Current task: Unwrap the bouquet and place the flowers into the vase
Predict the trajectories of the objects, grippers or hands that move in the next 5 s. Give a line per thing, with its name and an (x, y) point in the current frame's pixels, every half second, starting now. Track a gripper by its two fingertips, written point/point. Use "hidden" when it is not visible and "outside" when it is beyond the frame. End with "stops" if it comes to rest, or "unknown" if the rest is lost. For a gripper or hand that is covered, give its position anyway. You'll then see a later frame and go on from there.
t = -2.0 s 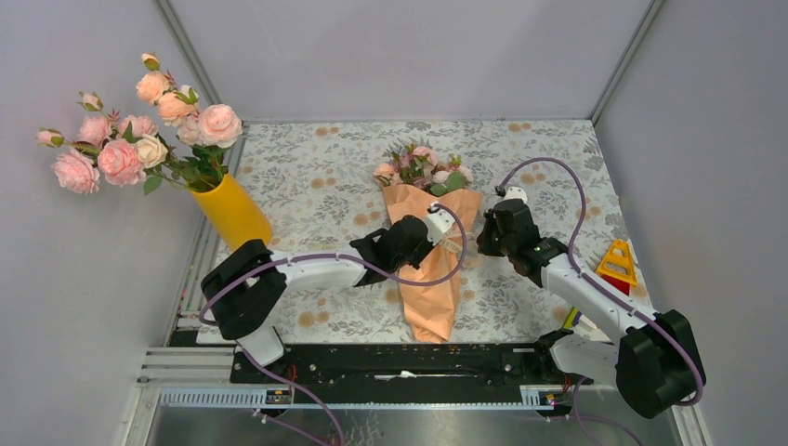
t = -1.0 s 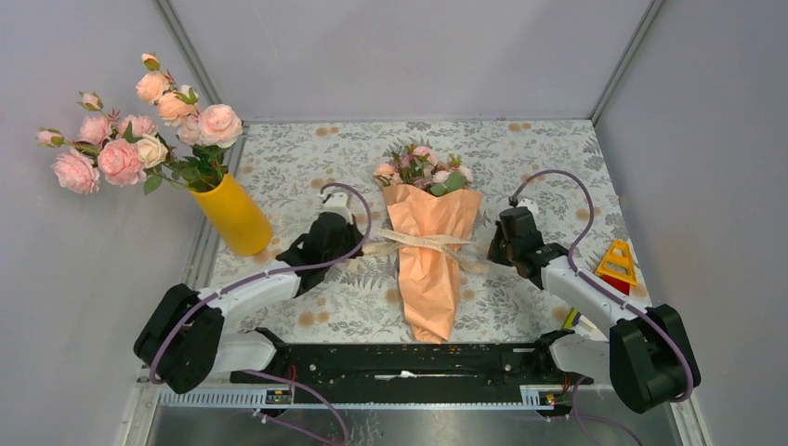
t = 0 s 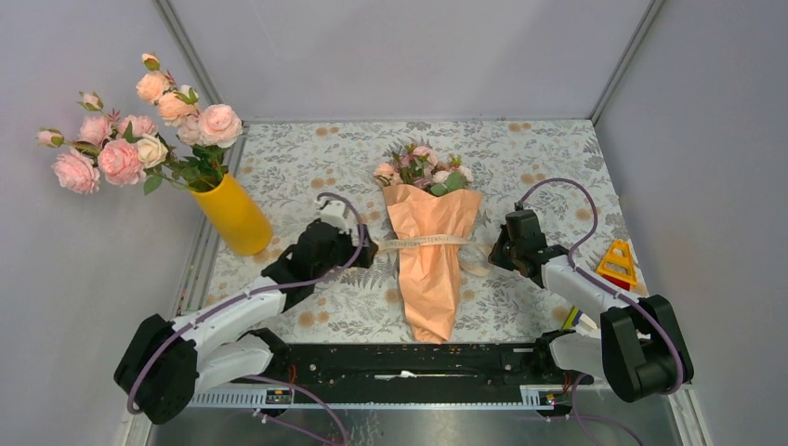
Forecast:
cream ribbon: (412, 250) (419, 249) (419, 249) (419, 249) (419, 249) (417, 249) (415, 249) (411, 249) (405, 250) (400, 250) (396, 250)
robot's left gripper: (349, 241)/(377, 246) (409, 230)/(434, 245) (414, 232)/(432, 243) (413, 233)/(428, 241) (416, 235)/(425, 240) (417, 236)/(418, 236) (393, 226)/(394, 226) (339, 225)/(339, 225) (309, 226)/(310, 226) (299, 226)/(299, 226) (293, 223)/(294, 223)
robot's right gripper: (491, 256)/(491, 256) (490, 255)/(490, 255) (489, 254)/(489, 254) (489, 254)/(489, 254) (489, 254)/(489, 254) (489, 254)/(489, 254) (485, 246)/(496, 249) (433, 228)/(449, 223) (382, 248)/(394, 234) (378, 262)/(387, 245) (388, 253)/(390, 247)

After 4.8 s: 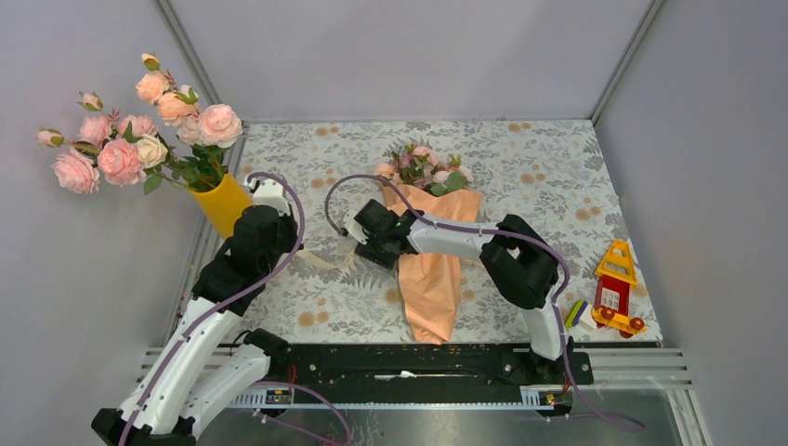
cream ribbon: (396, 250) (396, 250) (395, 249) (401, 245) (417, 249) (431, 253) stops
robot's left gripper: (294, 223)/(295, 223) (292, 222)/(292, 222) (289, 222)/(290, 222) (278, 221)/(279, 221) (268, 218)/(269, 218) (244, 218)/(245, 218) (224, 228)/(255, 219) (237, 225)/(276, 218) (304, 207)/(338, 210) (311, 201)/(344, 206) (311, 202)/(344, 206)
robot's right gripper: (385, 261)/(391, 245) (390, 248)/(390, 248) (396, 241)/(396, 241) (480, 206)/(480, 206) (569, 202)/(569, 202) (629, 206)/(629, 206) (613, 203)/(639, 214) (594, 197)/(625, 212) (508, 196)/(538, 203) (421, 267)/(449, 259) (391, 301)/(413, 290)

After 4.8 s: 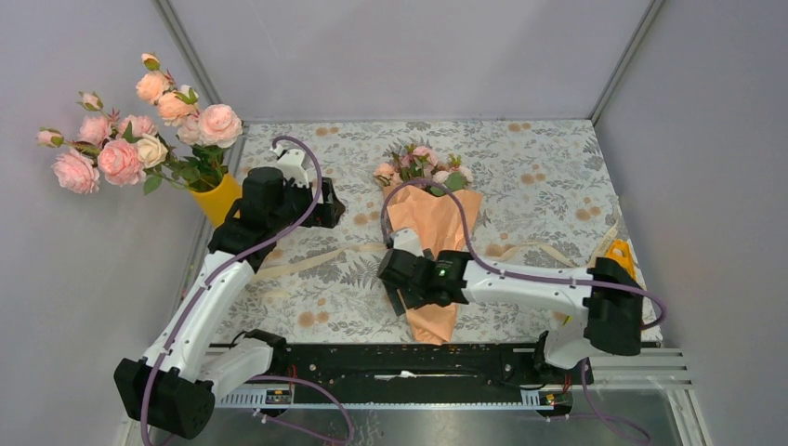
peach wrapping paper: (432, 254) (432, 254) (433, 254) (437, 256) (443, 258) (444, 257) (443, 256) (452, 258) (466, 262) (472, 264) (473, 264)
robot's left gripper: (311, 202)/(344, 206) (311, 201)/(343, 206) (311, 202)/(343, 206) (314, 205)/(346, 209) (354, 235)/(383, 237) (384, 237)/(409, 238) (380, 236)/(402, 235) (362, 236)/(383, 233) stops
robot's right gripper: (399, 301)/(425, 289) (398, 296)/(415, 287) (413, 288)/(413, 288) (463, 278)/(463, 278) (496, 281)/(512, 283) (500, 249)/(528, 256) (411, 245)/(435, 239) (422, 252)/(446, 249) (474, 263)/(495, 264) (502, 263)/(522, 269) (518, 262)/(534, 273)

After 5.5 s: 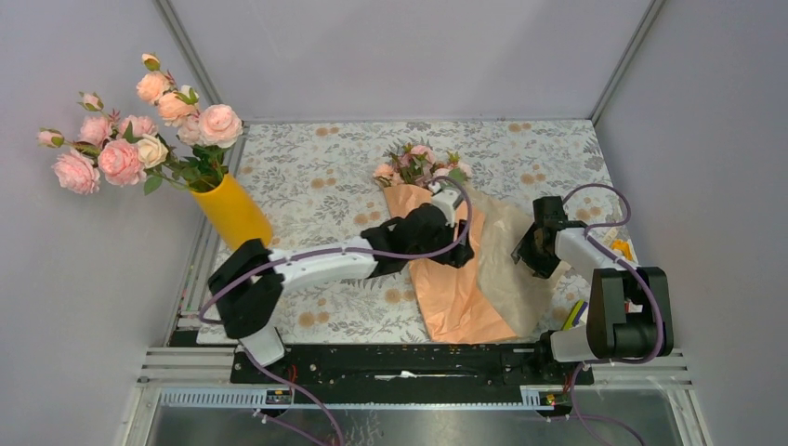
peach wrapping paper: (473, 264) (473, 264) (474, 262) (474, 263) (473, 265) (469, 266) (455, 264) (447, 262) stops
robot's left gripper: (453, 245)/(472, 252) (473, 260)/(489, 267) (466, 262)/(481, 270) (469, 264)/(470, 264) (447, 241)/(447, 241) (391, 246)/(391, 246) (352, 268)/(354, 268) (316, 259)/(351, 256) (407, 222)/(441, 229) (426, 243)/(456, 245) (391, 266)/(420, 262)
robot's right gripper: (517, 262)/(533, 273) (515, 259)/(531, 271) (512, 257)/(528, 269) (512, 257)/(528, 269) (512, 257)/(528, 269) (512, 257)/(528, 269) (512, 257)/(528, 269) (512, 257)/(528, 268) (512, 247)/(528, 257) (468, 247)/(484, 254) (464, 249)/(480, 257)

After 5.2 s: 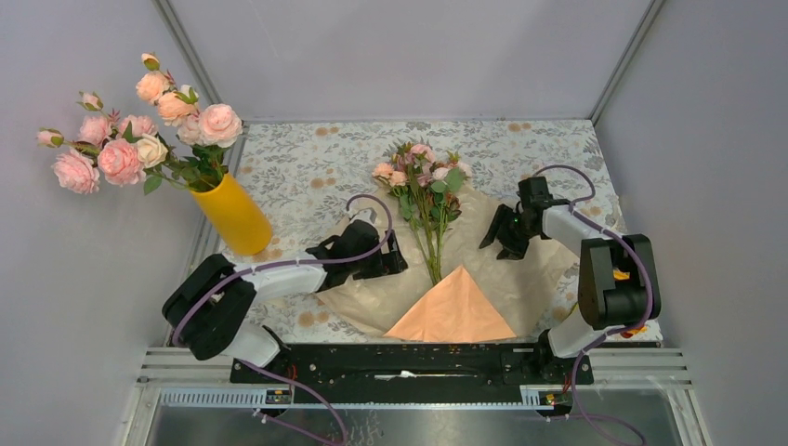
peach wrapping paper: (443, 264) (442, 264) (438, 264) (438, 264) (436, 260) (433, 246) (431, 234) (431, 231) (431, 233) (431, 237) (431, 253)
bunch of small pink flowers: (425, 195) (425, 195) (425, 195) (425, 195) (425, 191) (425, 182) (423, 174) stops
slender flower stem with pink buds: (435, 207) (435, 207) (435, 207) (435, 207) (434, 203) (431, 193) (429, 185) stops
robot's left gripper: (378, 270)/(406, 265) (348, 272)/(378, 265) (360, 239)/(392, 237) (377, 253)/(407, 252) (375, 244)/(403, 240) (374, 225)/(401, 218) (375, 212)/(401, 204) (372, 205)/(399, 199) (385, 232)/(410, 231) (407, 289)/(422, 295) (392, 322)/(404, 326)
robot's right gripper: (480, 246)/(497, 256) (498, 246)/(518, 257) (478, 251)/(504, 261) (457, 258)/(480, 268) (450, 246)/(472, 257) (444, 229)/(465, 240) (441, 215)/(461, 226) (449, 223)/(466, 231) (434, 250)/(446, 254) (429, 310)/(441, 309) (436, 333)/(449, 330)

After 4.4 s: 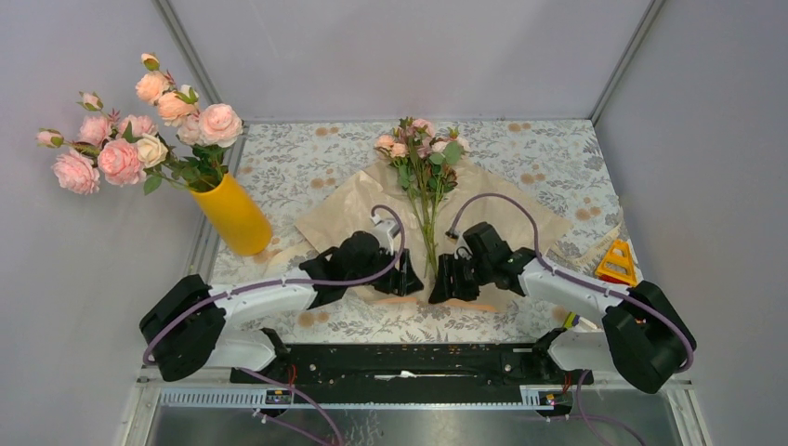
peach wrapping paper: (431, 234) (431, 253) stops
slender flower stem with pink buds: (428, 182) (428, 182) (428, 182) (428, 182) (428, 182) (428, 182) (428, 182) (428, 182) (428, 182) (429, 180) (438, 158)
robot's left gripper: (406, 281)/(423, 286) (393, 322)/(405, 327) (404, 292)/(420, 296) (384, 285)/(401, 286) (366, 279)/(391, 278) (336, 232)/(365, 230) (312, 224)/(339, 219) stops
robot's right gripper: (429, 301)/(441, 301) (435, 334)/(448, 332) (430, 302)/(448, 302) (464, 276)/(484, 283) (484, 267)/(504, 280) (448, 229)/(465, 234) (418, 200)/(430, 202) (425, 211)/(434, 212) (426, 212)/(431, 212) (427, 211)/(428, 211) (437, 187)/(438, 187)

